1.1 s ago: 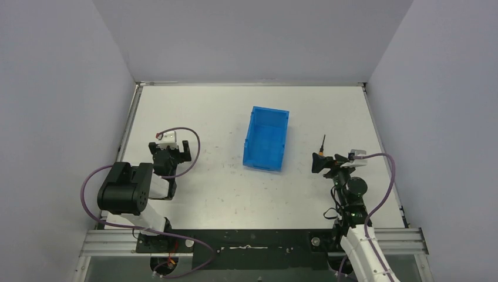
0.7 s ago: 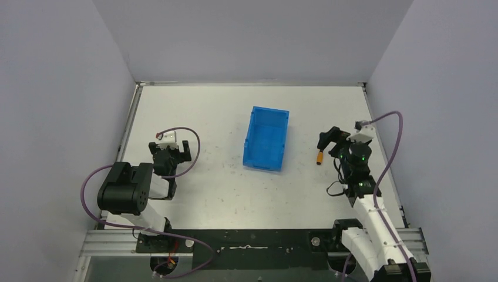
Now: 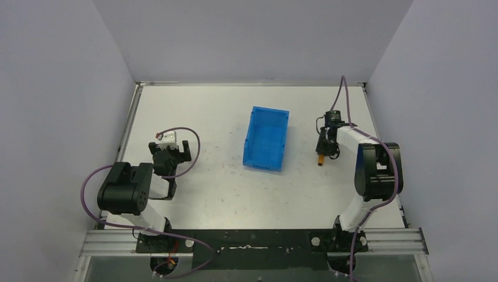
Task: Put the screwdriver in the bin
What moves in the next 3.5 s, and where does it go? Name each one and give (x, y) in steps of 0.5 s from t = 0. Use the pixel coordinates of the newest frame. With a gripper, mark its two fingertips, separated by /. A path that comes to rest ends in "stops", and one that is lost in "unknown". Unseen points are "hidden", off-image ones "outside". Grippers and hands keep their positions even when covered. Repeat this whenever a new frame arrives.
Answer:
orange-handled screwdriver: (321, 150) (307, 145) (273, 141) (263, 145) stops
right gripper: (318, 153)/(325, 154) (304, 148)/(311, 149) (270, 145)/(277, 144) (261, 151)/(269, 150) (256, 143)/(272, 143) (281, 127)/(315, 127) (315, 156)/(349, 160) (315, 161)/(349, 166)

